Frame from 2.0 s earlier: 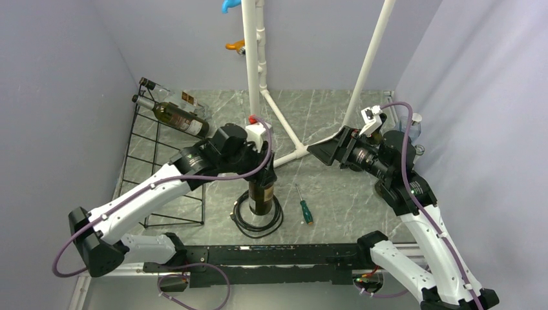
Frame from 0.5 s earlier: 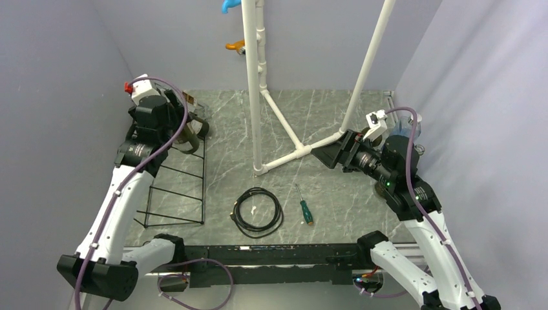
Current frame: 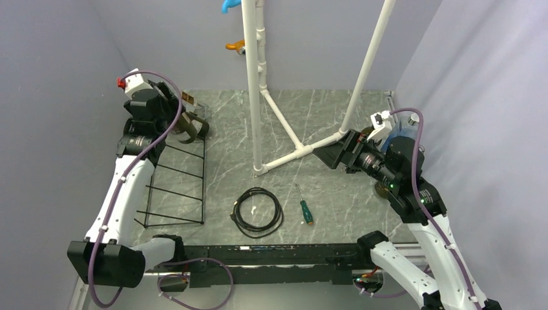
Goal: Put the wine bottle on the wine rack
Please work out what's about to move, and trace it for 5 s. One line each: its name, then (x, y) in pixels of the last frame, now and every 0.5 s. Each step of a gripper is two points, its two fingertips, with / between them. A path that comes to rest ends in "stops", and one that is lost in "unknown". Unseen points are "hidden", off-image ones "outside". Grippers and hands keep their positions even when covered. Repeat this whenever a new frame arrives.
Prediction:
dark green wine bottle with white label: (177, 120) (176, 122) (175, 128) (171, 129) (172, 135) stops
robot's left gripper: (156, 110)/(176, 99) (160, 117)/(179, 107) (162, 121)/(179, 110) (162, 131)/(176, 117) (161, 133)/(172, 117) (162, 136)/(171, 119) (161, 143)/(171, 120) (154, 142)/(164, 119) (157, 129)/(169, 107) (169, 115)/(190, 102) (177, 149)/(198, 144)
robot's right gripper: (315, 149)/(332, 152) (318, 151)/(335, 153) (318, 153)/(335, 156) (318, 153)/(335, 156) (316, 153)/(334, 157) (316, 153)/(333, 157) (316, 153)/(333, 157) (315, 153)/(332, 157) (316, 152)/(335, 157) (323, 151)/(345, 156) (333, 150)/(359, 154)

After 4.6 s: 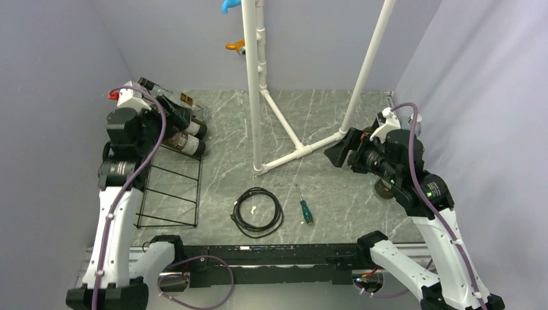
dark green wine bottle with black neck: (365, 147) (365, 147) (365, 147) (365, 147) (365, 147) (365, 147) (362, 148) (348, 151) (308, 168) (272, 186) (258, 207)
robot's left gripper: (168, 121)/(190, 110) (180, 156)/(201, 154) (194, 177)/(212, 174) (206, 180)/(222, 183) (208, 181)/(224, 189) (203, 180)/(221, 189) (200, 181)/(219, 190) (203, 180)/(220, 189) (215, 180)/(229, 192) (245, 184)/(262, 198) (258, 178)/(280, 193)
robot's right gripper: (326, 151)/(349, 155) (338, 146)/(366, 150) (344, 123)/(374, 130) (349, 114)/(380, 119) (372, 109)/(402, 117) (367, 115)/(390, 121) (370, 122)/(379, 125) (355, 126)/(363, 128) (313, 137)/(319, 137) (283, 156)/(287, 156) (270, 171)/(274, 169)

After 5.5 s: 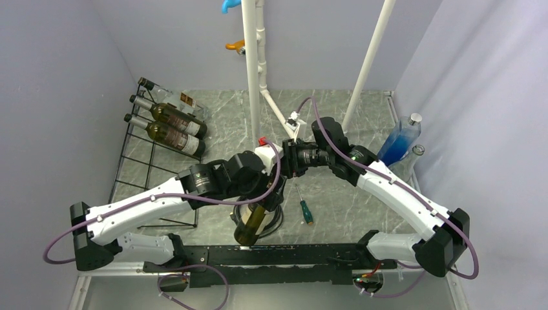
dark green wine bottle with black neck: (257, 213) (259, 216) (258, 218) (248, 220) (231, 217) (210, 191) (190, 164) (177, 153) (174, 153) (173, 155) (172, 157)
robot's left gripper: (260, 184)/(282, 199) (265, 190)/(282, 202) (263, 188)/(281, 200) (247, 193)/(265, 204) (225, 191)/(245, 201) (200, 171)/(223, 176) (169, 143)/(193, 138) (150, 142)/(167, 128) (152, 152)/(166, 137) (153, 153)/(167, 137) (152, 158)/(162, 140)
robot's right gripper: (268, 175)/(272, 174) (269, 178)/(274, 176) (267, 177)/(276, 175) (264, 164)/(279, 159) (276, 147)/(295, 144) (293, 145)/(313, 142) (294, 146)/(315, 144) (299, 149)/(320, 146) stops

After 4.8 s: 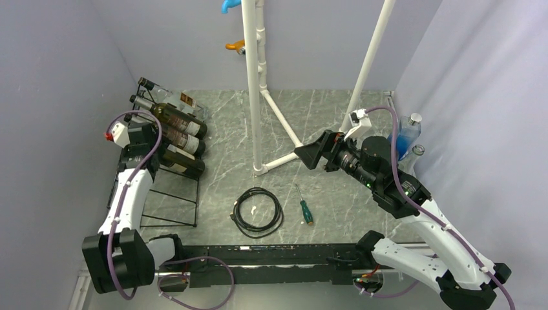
clear round glass bottle: (396, 176) (396, 176) (396, 176) (396, 176) (396, 176) (396, 176) (396, 176) (396, 176) (396, 176) (396, 176) (380, 177)
robot's left gripper: (152, 158)/(163, 141) (152, 160)/(165, 138) (148, 159)/(161, 136) (146, 143)/(163, 123) (167, 122)/(188, 112) (184, 119)/(206, 114) (198, 133)/(219, 133) (215, 162)/(230, 170) (211, 172)/(227, 181) (209, 176)/(226, 185) (208, 178)/(224, 189)
robot's right gripper: (296, 149)/(317, 148) (295, 149)/(316, 149) (293, 146)/(313, 146) (295, 146)/(317, 147) (292, 136)/(319, 139) (314, 131)/(344, 132) (367, 120)/(401, 126) (408, 125)/(442, 137) (401, 151)/(427, 164) (405, 151)/(425, 165) (409, 155)/(417, 160)

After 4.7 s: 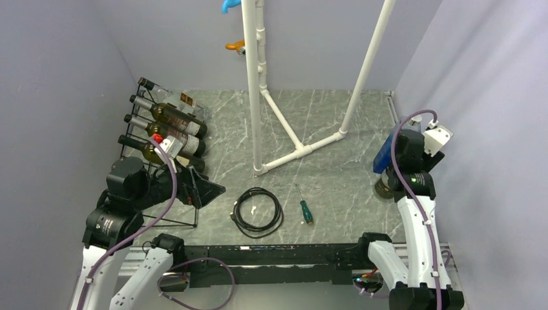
clear round glass bottle: (396, 176) (364, 178) (333, 179) (301, 185) (272, 201) (256, 216) (251, 221) (247, 220) (241, 218) (230, 212) (209, 198)
robot's left gripper: (208, 178)/(224, 187) (211, 179)/(226, 190) (223, 180)/(234, 191) (239, 185)/(247, 197) (261, 182)/(280, 198) (256, 185)/(279, 201) (254, 187)/(277, 202) (254, 189)/(274, 202) (251, 184)/(269, 196) (232, 189)/(249, 199) (204, 178)/(224, 185)
robot's right gripper: (407, 152)/(423, 164) (401, 154)/(410, 160) (354, 157)/(362, 159) (333, 142)/(338, 143) (292, 166)/(296, 166) (274, 172)/(278, 172) (268, 176)/(272, 175) (266, 175)/(270, 174) (263, 170)/(267, 170) (265, 156)/(275, 155) (276, 152)/(288, 152)

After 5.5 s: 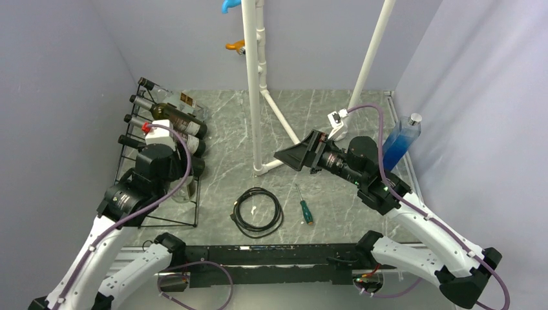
clear round glass bottle: (180, 178) (174, 173) (171, 174) (170, 177) (169, 181) (165, 182) stops
robot's left gripper: (164, 159)/(187, 157) (157, 157)/(176, 149) (159, 164)/(176, 153) (156, 170)/(172, 155) (150, 183)/(171, 164) (144, 180)/(165, 160) (172, 167)/(195, 158) (208, 174)/(225, 183) (219, 182)/(235, 196) stops
robot's right gripper: (276, 153)/(289, 154) (280, 155)/(294, 156) (280, 155)/(296, 155) (280, 155)/(296, 155) (280, 154)/(296, 155) (280, 155)/(295, 155) (281, 156)/(299, 156) (312, 136)/(341, 136) (372, 126)/(401, 138) (406, 124)/(434, 140) (394, 126)/(418, 139)

